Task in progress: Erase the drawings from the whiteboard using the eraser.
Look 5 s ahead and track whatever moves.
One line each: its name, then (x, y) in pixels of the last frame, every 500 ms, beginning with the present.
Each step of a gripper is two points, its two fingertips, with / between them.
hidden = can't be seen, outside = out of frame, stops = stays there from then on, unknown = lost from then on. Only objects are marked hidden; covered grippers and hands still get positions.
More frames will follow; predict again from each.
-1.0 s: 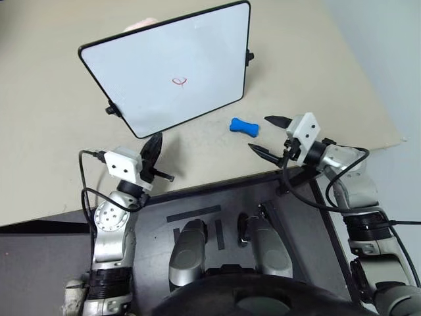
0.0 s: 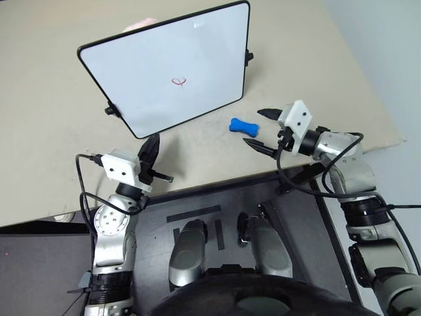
blue bone-shaped eraser: (244, 127) (244, 127) (245, 126) (226, 113) (203, 99) (182, 76) (187, 79) (185, 68) (179, 67) (178, 80) (172, 74)
black-framed whiteboard: (174, 68) (174, 68) (174, 68) (172, 67) (170, 66) (166, 65) (165, 65) (163, 65) stops
left gripper: (156, 133)/(159, 134) (162, 132)/(165, 133) (161, 134)/(164, 135) (161, 133)/(164, 134) (162, 131)/(164, 132) stops
right gripper: (243, 138)/(257, 111) (238, 138)/(251, 114) (239, 132)/(245, 120) (221, 117)/(225, 108) (200, 102)/(201, 93) (180, 79)/(180, 68) (185, 82)/(184, 71) (183, 70)/(182, 59) (178, 70)/(177, 58) (176, 82)/(176, 72) (171, 77)/(170, 66)

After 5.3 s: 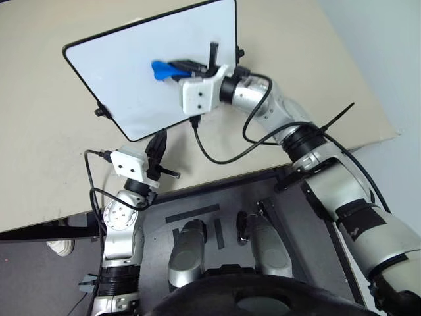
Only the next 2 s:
blue bone-shaped eraser: (168, 71) (177, 86) (204, 104) (236, 127) (249, 138)
black-framed whiteboard: (161, 66) (163, 66) (166, 67) (169, 67) (172, 67)
right gripper: (167, 74)/(166, 63) (176, 89)/(176, 78) (201, 107)/(204, 88) (230, 129)/(239, 100) (244, 132)/(257, 101)

